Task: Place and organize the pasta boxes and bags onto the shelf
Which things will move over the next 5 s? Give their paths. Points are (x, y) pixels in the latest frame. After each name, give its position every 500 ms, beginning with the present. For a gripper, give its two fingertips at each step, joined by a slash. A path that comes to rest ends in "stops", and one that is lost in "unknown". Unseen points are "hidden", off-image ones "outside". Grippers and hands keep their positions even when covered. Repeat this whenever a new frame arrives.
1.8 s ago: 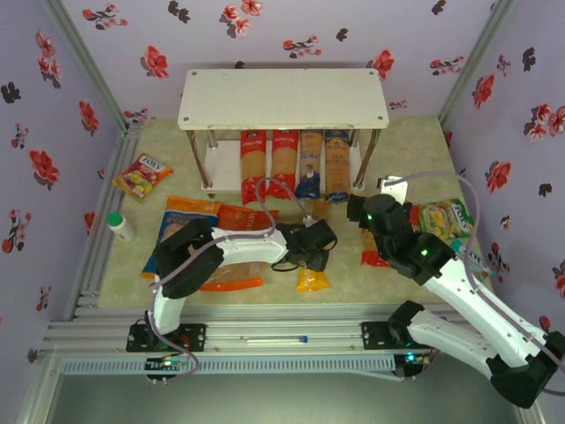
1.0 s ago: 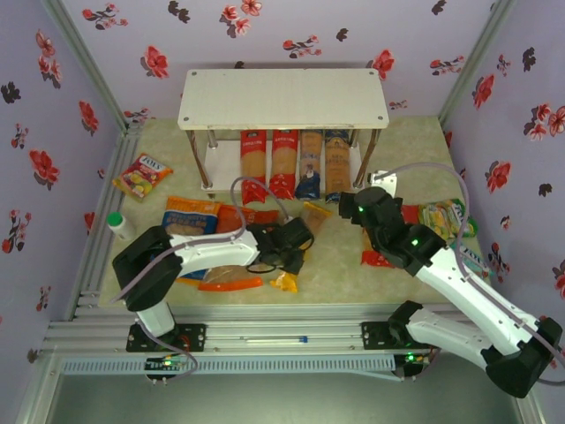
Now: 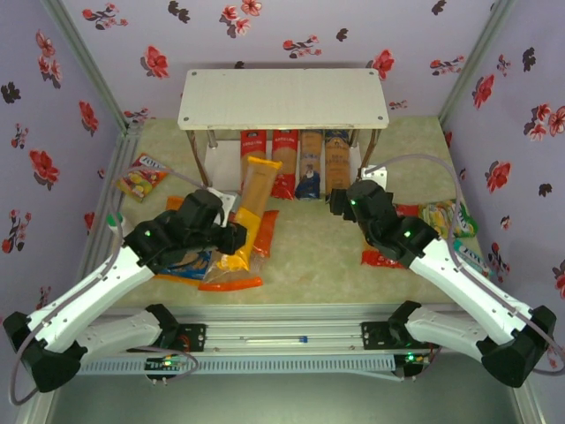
yellow spaghetti pack: (250, 213) (219, 187) (226, 164) (228, 157) (229, 155) stops
robot's left gripper: (242, 232)/(245, 233) (216, 204)/(219, 204) (223, 182)/(226, 182) (225, 172)/(228, 172) (223, 175)/(226, 175) (223, 173)/(227, 173) (222, 168)/(235, 168) (221, 170)/(239, 172) (227, 168)/(246, 172) (286, 227)/(303, 233) (342, 240)/(356, 245)
robot's right gripper: (341, 191)/(372, 194) (336, 189)/(368, 191) (334, 188)/(366, 189) (334, 187)/(367, 188) (335, 187)/(368, 188) (335, 187)/(368, 188) (335, 186)/(369, 187) (337, 187)/(371, 188) (335, 193)/(369, 193) (361, 206)/(395, 212) (382, 190)/(414, 203)

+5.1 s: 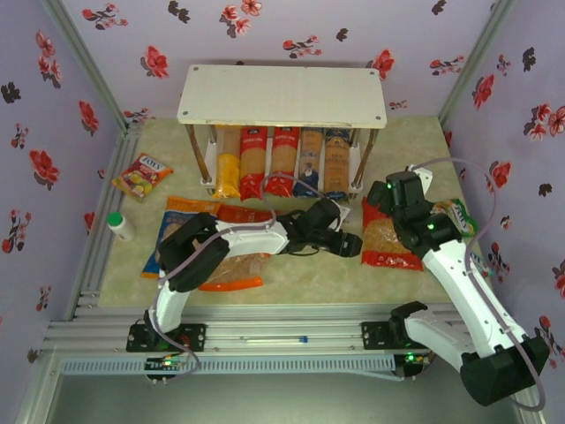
red pasta bag: (391, 235) (391, 235) (391, 235) (390, 234) (385, 238) (369, 245) (353, 244) (340, 244) (334, 245) (330, 245) (328, 246)
robot's left gripper: (346, 243)/(360, 247) (355, 246)/(369, 250) (358, 248)/(372, 252) (366, 253)/(368, 253) (360, 256)/(360, 256) (342, 261)/(342, 261) (323, 261)/(323, 261) (311, 262)/(311, 262) (306, 263)/(306, 263) (298, 262)/(302, 262) (296, 246)/(303, 248)
robot's right gripper: (381, 190)/(413, 203) (382, 187)/(414, 200) (384, 186)/(416, 200) (383, 188)/(415, 202) (381, 192)/(412, 206) (375, 191)/(406, 204) (368, 191)/(398, 203) (359, 193)/(390, 204) (354, 192)/(385, 201) (348, 195)/(379, 203) (341, 197)/(372, 204)

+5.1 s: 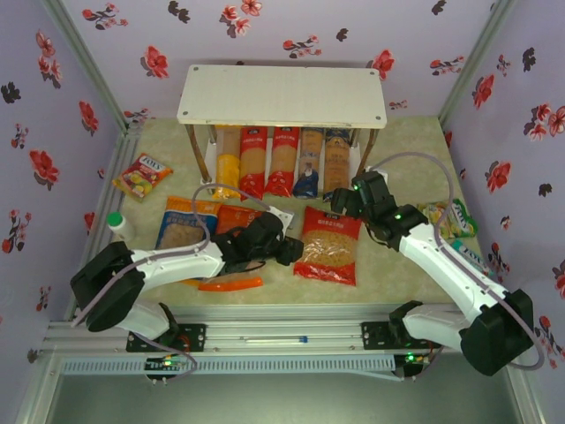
red pasta bag: (328, 246) (328, 246) (328, 246) (328, 246) (328, 246) (328, 246) (328, 244) (328, 243) (329, 240) (331, 239) (343, 240)
robot's left gripper: (295, 244)/(302, 246) (286, 236)/(295, 240) (276, 226)/(287, 230) (246, 206)/(263, 209) (222, 207)/(241, 209) (222, 219)/(240, 221) stops
robot's right gripper: (340, 197)/(372, 204) (328, 200)/(359, 205) (321, 199)/(352, 202) (315, 197)/(346, 200) (305, 208)/(337, 207) (311, 230)/(343, 228) (314, 240)/(345, 243) (313, 239)/(342, 245) (319, 241)/(336, 245) (325, 241)/(327, 241) (343, 255)/(346, 255)

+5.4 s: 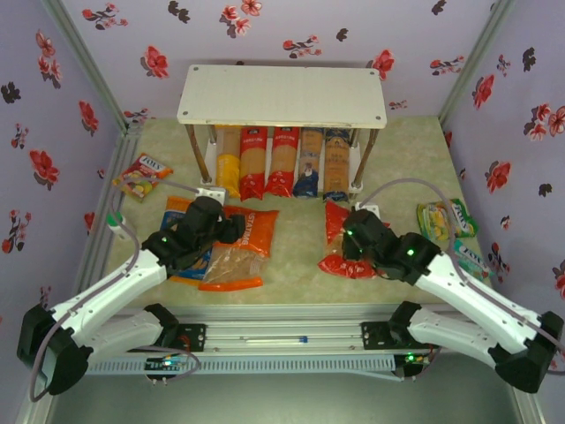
red pasta bag: (353, 241) (355, 190) (353, 123) (354, 83) (348, 68) (351, 70) (351, 70) (350, 72) (344, 78) stops
robot's left gripper: (221, 216)/(240, 218) (224, 212)/(243, 214) (224, 209)/(244, 211) (221, 210)/(240, 212) (213, 217)/(232, 218) (211, 219)/(230, 220) stops
robot's right gripper: (349, 238)/(352, 238) (353, 189)/(357, 188) (347, 113)/(351, 112) (347, 74)/(350, 74) (338, 63)/(341, 63) (344, 65)/(347, 65) (344, 65)/(347, 65) (342, 68)/(345, 68) (329, 74)/(358, 71) (334, 71)/(368, 69) (340, 59)/(378, 58)

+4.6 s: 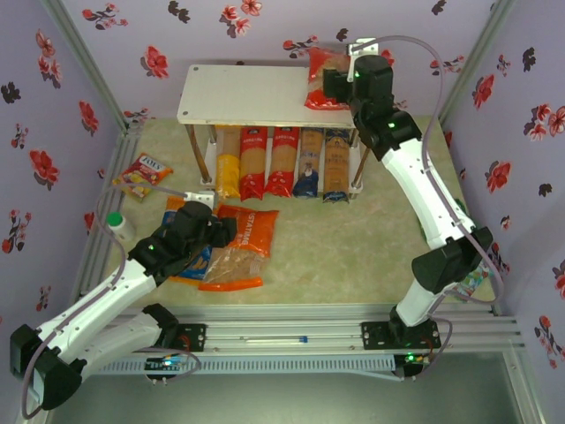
robot's left gripper: (210, 219)/(231, 221) (209, 220)/(231, 221) (209, 220)/(230, 221) (209, 220)/(230, 221) (211, 222)/(231, 223) (210, 230)/(232, 231) (222, 234)/(245, 238) (226, 237)/(255, 241) (229, 242)/(258, 244) (240, 242)/(258, 242) (244, 240)/(260, 241)
robot's right gripper: (335, 70)/(369, 69) (342, 55)/(382, 55) (348, 47)/(389, 48) (316, 67)/(355, 56) (292, 144)/(323, 124) (299, 207)/(326, 195) (294, 224)/(320, 215) (296, 224)/(323, 216) (299, 226)/(326, 218) stops

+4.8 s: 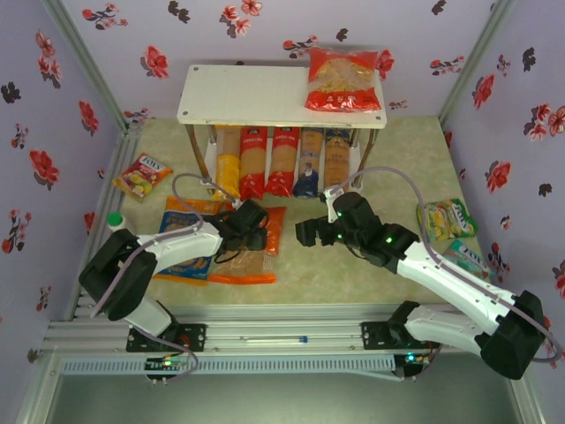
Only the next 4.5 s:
orange pasta bag: (249, 244) (250, 243) (251, 242) (246, 249) (240, 256) (237, 256) (237, 242) (244, 190) (249, 138) (260, 103)
robot's left gripper: (244, 240)/(260, 241) (245, 240)/(260, 241) (248, 239)/(261, 240) (250, 241)/(261, 241) (244, 247)/(250, 247) (242, 247)/(242, 247) (245, 228)/(245, 228) (239, 172)/(239, 172) (238, 111)/(238, 111) (250, 80)/(250, 80)

